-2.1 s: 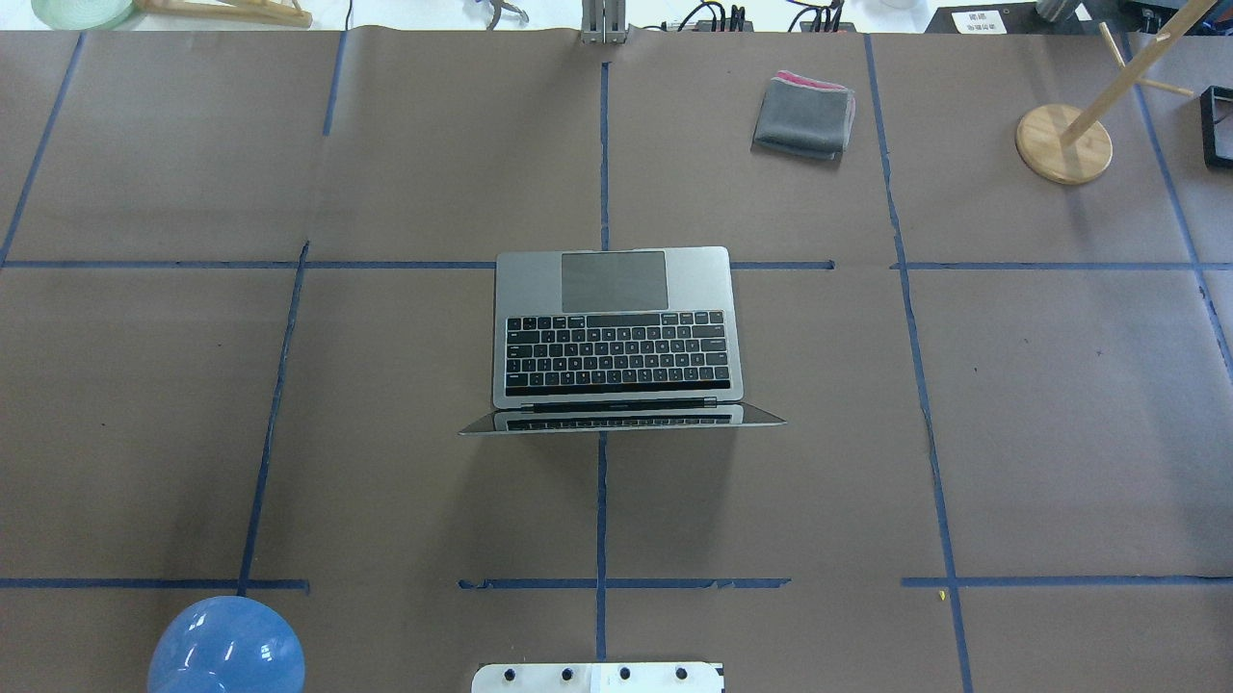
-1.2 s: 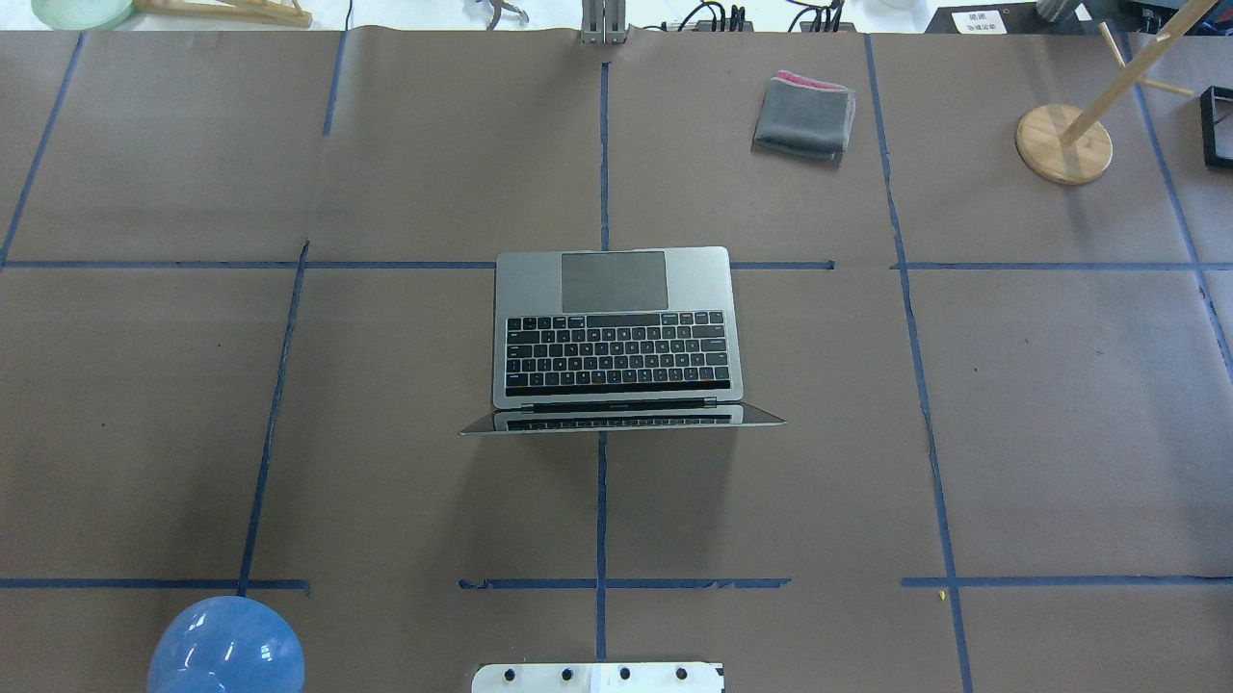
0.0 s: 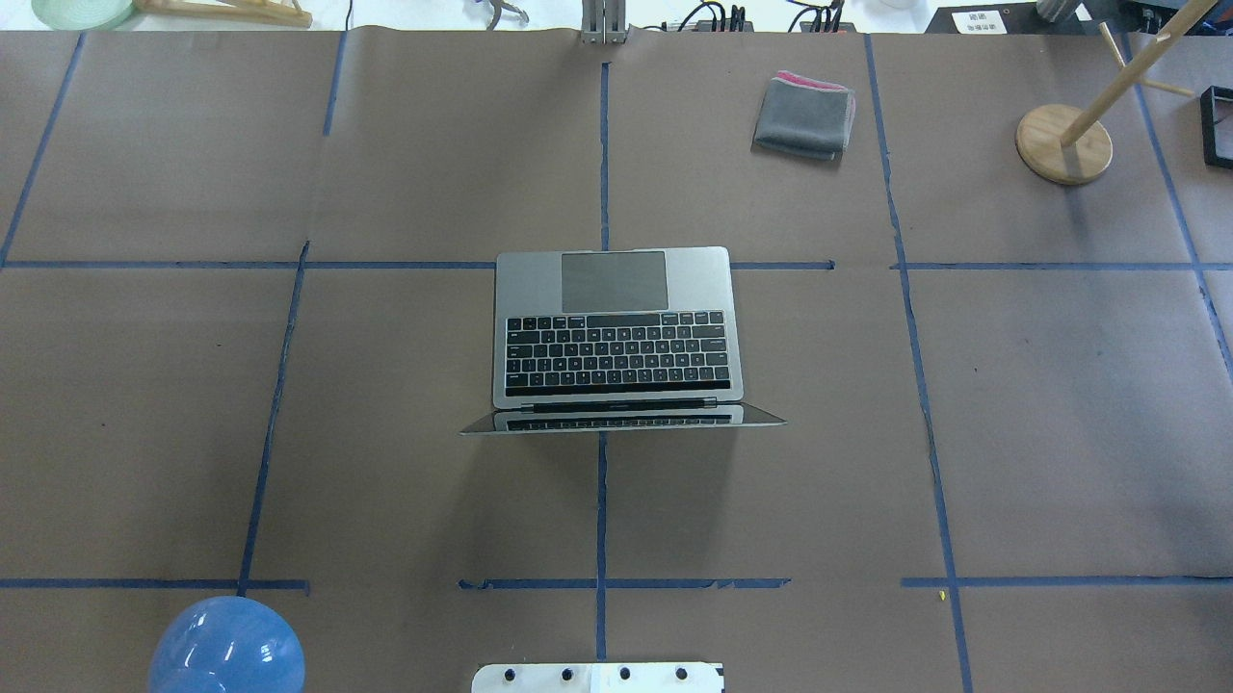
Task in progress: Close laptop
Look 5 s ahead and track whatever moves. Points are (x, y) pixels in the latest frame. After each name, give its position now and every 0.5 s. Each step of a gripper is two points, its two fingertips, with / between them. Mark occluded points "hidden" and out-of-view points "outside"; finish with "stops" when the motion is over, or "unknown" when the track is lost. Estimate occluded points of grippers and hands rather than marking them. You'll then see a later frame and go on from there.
robot's left gripper: outside (6, 273)/(77, 276) (167, 351)/(191, 350) (280, 428)/(280, 427) (402, 505)/(402, 505) (464, 505)/(465, 505) (490, 487)/(490, 486) (491, 487)/(492, 487) (491, 488)/(491, 488) (486, 477)/(487, 477) (473, 438)/(473, 438)
robot's right gripper: outside (1146, 304)/(1192, 315) (1029, 370)/(1045, 373) (956, 430)/(956, 430) (902, 483)/(902, 483) (860, 502)/(860, 502) (819, 504)/(820, 504) (790, 482)/(790, 482) (778, 468)/(778, 468) (747, 455)/(747, 455) (752, 431)/(753, 431)

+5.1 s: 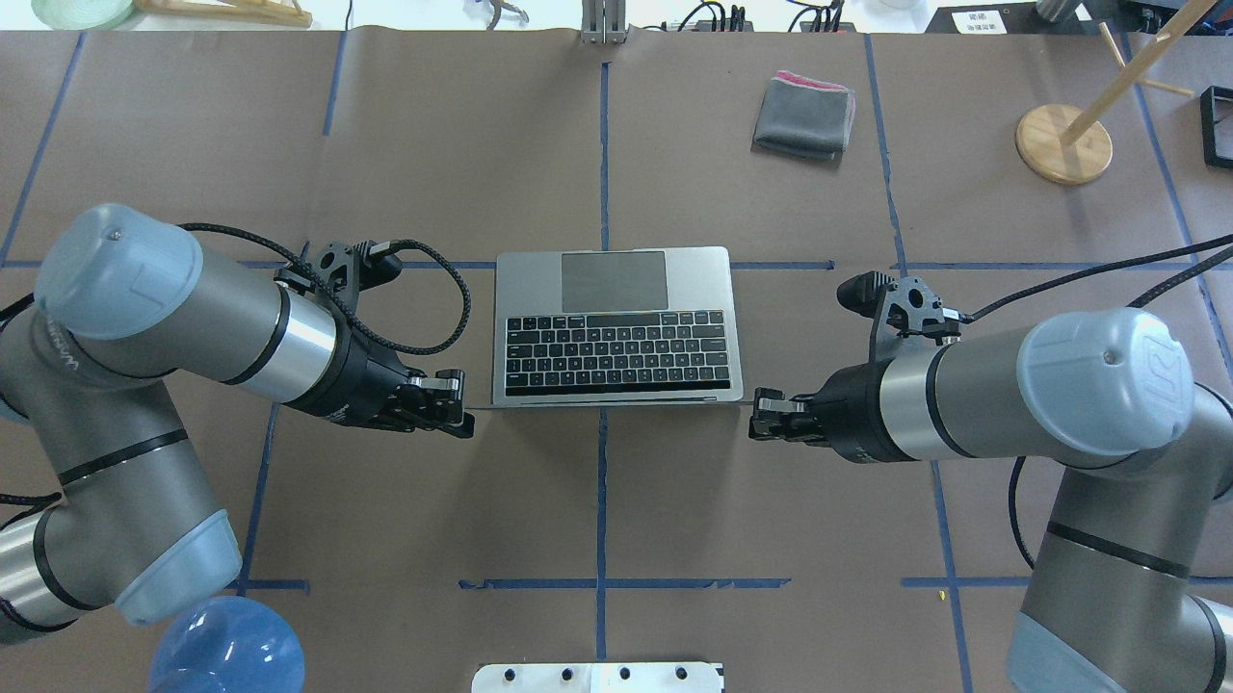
robot's left gripper: (470, 428)/(470, 428) (478, 401)/(479, 401) (476, 381)/(476, 381) (477, 357)/(478, 356) (479, 339)/(479, 339) (493, 318)/(494, 318) (501, 293)/(501, 293) (504, 279)/(504, 279) (502, 281)/(503, 281) (497, 279)/(497, 279) (397, 229)/(443, 218)
robot's right gripper: (752, 428)/(753, 428) (735, 397)/(735, 397) (732, 363)/(732, 363) (730, 330)/(731, 330) (724, 298)/(724, 298) (726, 282)/(726, 282) (729, 275)/(729, 275) (725, 275)/(725, 275) (718, 278)/(718, 278) (718, 271)/(718, 271) (783, 221)/(825, 229)

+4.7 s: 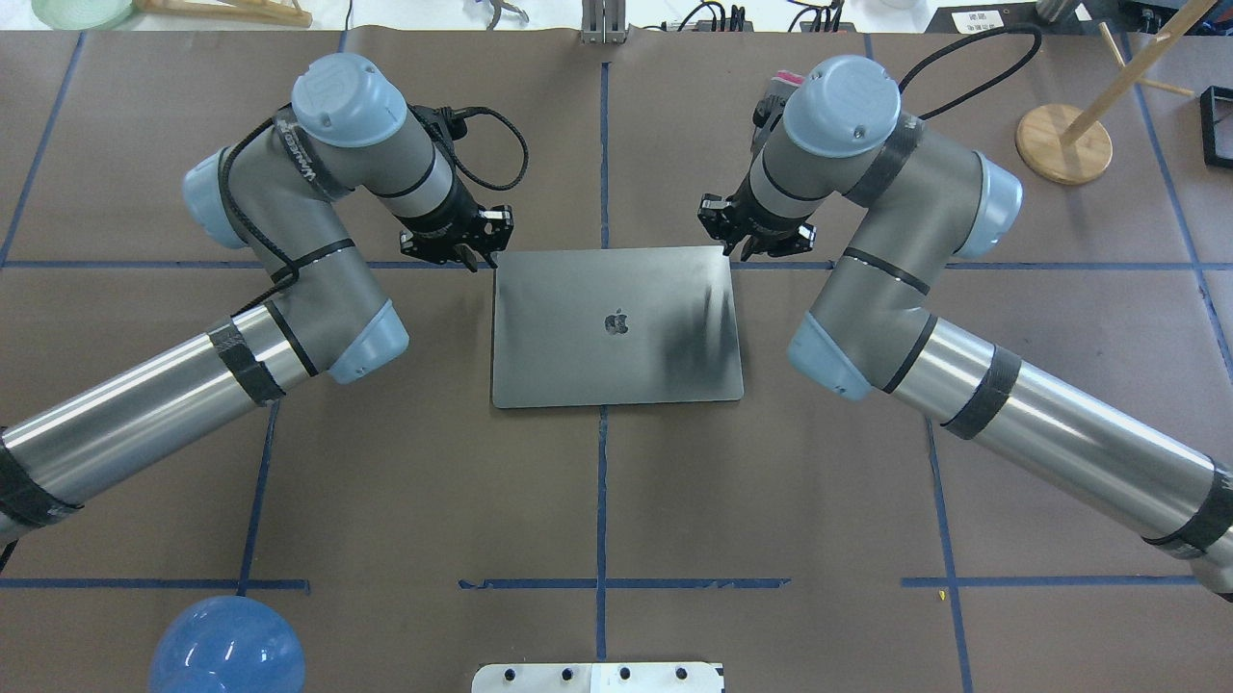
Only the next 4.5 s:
robot's left gripper: (478, 264)/(487, 262) (303, 203)/(371, 193) outside/(67, 165) outside outside outside stops
robot's right gripper: (732, 252)/(739, 254) (859, 203)/(925, 208) (1131, 211)/(1212, 199) outside outside stops

